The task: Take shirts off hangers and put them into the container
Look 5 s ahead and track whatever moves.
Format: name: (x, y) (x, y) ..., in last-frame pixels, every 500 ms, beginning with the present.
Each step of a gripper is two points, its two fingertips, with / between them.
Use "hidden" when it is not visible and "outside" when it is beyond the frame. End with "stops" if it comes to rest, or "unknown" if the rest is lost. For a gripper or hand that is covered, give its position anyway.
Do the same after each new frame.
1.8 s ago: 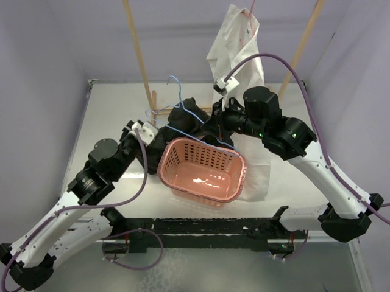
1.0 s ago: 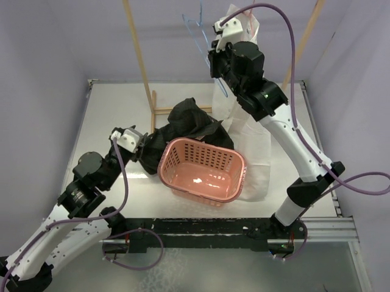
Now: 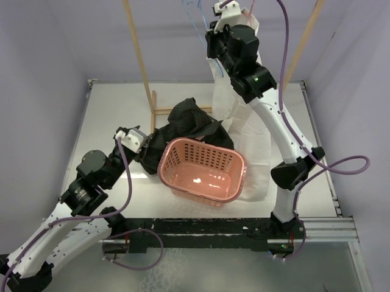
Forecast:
blue wire hanger: (204, 29) (199, 34) (198, 36) (201, 36) (199, 36) (199, 36) (198, 37) (202, 35) stops
dark pinstriped shirt: (183, 135) (183, 135) (182, 133) (181, 131) (168, 127) (147, 140) (134, 153) (135, 155) (136, 155) (138, 151) (139, 102)
robot's left gripper: (141, 126)/(152, 133) (150, 124)/(171, 139) (171, 117)/(190, 129) (176, 107)/(192, 115) (152, 97)/(152, 97) (91, 113)/(91, 113) (121, 134)/(141, 133) (129, 148)/(148, 144) (127, 158)/(146, 155) (139, 154)/(139, 154) (127, 97)/(127, 97)
robot's right gripper: (208, 34)/(208, 34) (203, 66)/(219, 60) (232, 109)/(249, 101) (243, 130)/(259, 122) (242, 137)/(257, 130) (238, 137)/(253, 130) (234, 139)/(248, 132) (232, 144)/(245, 137) (235, 146)/(248, 138) (241, 150)/(254, 142) (241, 151)/(255, 144)

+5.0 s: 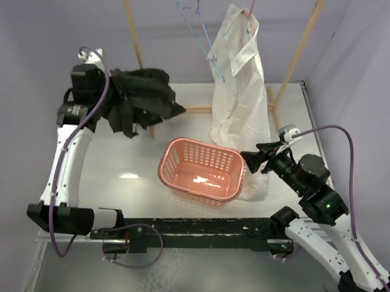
dark pinstriped shirt: (139, 99) (129, 72) (156, 94) (168, 111) (189, 130) (210, 150) (201, 158) (203, 170) (202, 173) (198, 171) (188, 164)
pink plastic basket: (202, 171) (202, 171) (202, 171) (202, 171) (202, 171) (202, 171) (202, 171) (202, 171) (201, 172) (197, 170) (187, 163)
robot's left gripper: (125, 92)/(125, 92) (113, 60)/(113, 60) (132, 81)/(132, 81) (143, 95)/(143, 95) (199, 131)/(199, 131) (203, 135)/(203, 135) (192, 144)/(192, 144) (208, 171)/(208, 171) (201, 181)/(201, 181) (199, 178)/(199, 179) (189, 171)/(190, 172)
robot's right gripper: (241, 151)/(255, 144) (242, 149)/(256, 143) (242, 147)/(257, 142) (248, 144)/(263, 141) (249, 145)/(265, 142) (260, 145)/(276, 144) (263, 146)/(279, 144) (263, 146)/(279, 144) stops

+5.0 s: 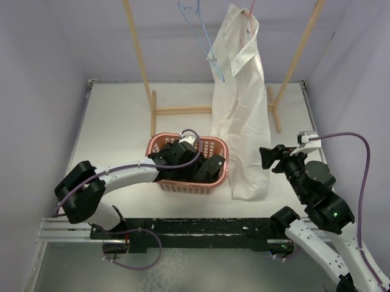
white shirt: (241, 105) (241, 105) (241, 105) (241, 105) (241, 105) (241, 105) (246, 101) (250, 97) (257, 96) (258, 124) (251, 160)
pink wire hanger: (247, 35) (247, 35) (247, 35) (247, 35) (247, 35) (247, 35) (254, 34) (261, 32) (270, 35) (266, 83) (246, 141)
robot's left gripper: (189, 171)/(190, 172) (174, 153)/(193, 161) (150, 120)/(167, 128) (128, 111)/(142, 111) (134, 134)/(144, 135) (135, 136)/(144, 138) (136, 136)/(145, 138) (140, 136)/(150, 140) (144, 133)/(153, 139) (172, 110)/(178, 121) (202, 116)/(208, 130)
robot's right gripper: (260, 147)/(276, 146) (254, 143)/(270, 141) (259, 71)/(281, 67) (270, 47)/(288, 46) (262, 61)/(276, 60) (254, 64)/(264, 63) (263, 63)/(264, 63) (269, 55)/(269, 55) (288, 62)/(288, 62) (281, 132)/(281, 132) (271, 172)/(271, 172)

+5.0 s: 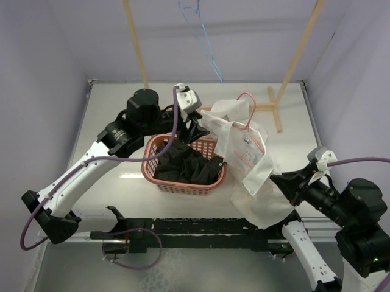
white shirt: (250, 162) (252, 166) (253, 168) (256, 165) (267, 145) (267, 128) (272, 119) (271, 124) (269, 125) (269, 142) (270, 146)
pink wire hanger: (245, 145) (244, 147) (244, 147) (244, 139) (246, 108) (247, 91) (245, 83) (245, 89) (243, 91) (235, 114) (224, 122)
robot's left gripper: (203, 117)/(210, 131) (217, 113)/(223, 130) (230, 127)/(231, 130) (225, 129)/(225, 129) (221, 100)/(221, 100) (217, 84)/(217, 84) (215, 81)/(215, 81) (216, 85)/(216, 85) (216, 86)/(216, 86) (207, 111)/(207, 111) (197, 116)/(197, 116)
robot's right gripper: (271, 173)/(272, 173) (270, 177)/(270, 176) (269, 177)/(269, 177) (269, 170)/(287, 162) (299, 137)/(329, 136) (268, 137)/(291, 132) (262, 137)/(284, 131) (264, 116)/(280, 112) (279, 107)/(279, 107) (325, 110)/(325, 110) (320, 101)/(320, 101)

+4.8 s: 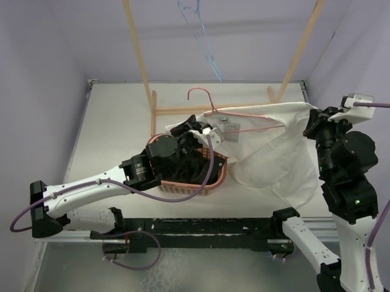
white shirt: (269, 147) (272, 142) (271, 133) (267, 132) (261, 142) (256, 153) (251, 162) (248, 163) (249, 163) (250, 160) (251, 157)
pink wire hanger: (223, 122) (227, 122) (230, 119) (224, 119) (224, 125) (223, 132) (222, 141) (224, 146) (230, 147) (251, 138) (272, 130)
robot's left gripper: (195, 115)/(195, 115) (199, 118)/(199, 118) (202, 116)/(202, 116) (193, 117)/(193, 117) (194, 122)/(194, 122) (208, 121)/(208, 121) (201, 132)/(201, 132) (204, 139)/(204, 139) (206, 137)/(206, 137) (210, 116)/(215, 133) (201, 109)/(210, 124)
robot's right gripper: (317, 107)/(317, 107) (321, 88)/(321, 88) (325, 70)/(325, 70) (325, 69)/(325, 69) (315, 74)/(316, 74) (284, 130)/(302, 122) (268, 145)/(276, 138) (260, 148)/(265, 142) (257, 150)/(257, 150) (263, 147)/(263, 147) (289, 135)/(289, 135)

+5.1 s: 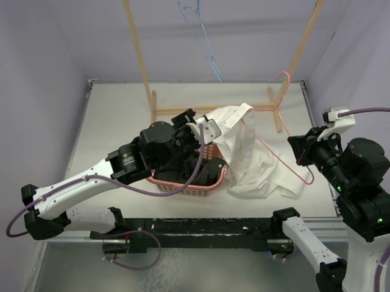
pink wire hanger: (274, 128) (288, 117) (285, 83) (272, 52) (266, 45) (260, 37) (257, 34) stops
robot's left gripper: (197, 112)/(206, 126) (170, 126)/(181, 137) (171, 134)/(181, 144) (169, 135)/(178, 144) (168, 136)/(177, 144) stops
robot's right gripper: (290, 135)/(290, 135) (305, 127)/(305, 127) (298, 93)/(298, 93) (281, 46)/(281, 46) (277, 26)/(277, 26) (266, 61)/(285, 60) (254, 132)/(274, 135) (242, 149)/(259, 157) (238, 156)/(254, 165) (240, 155)/(251, 162) (249, 151)/(249, 151)

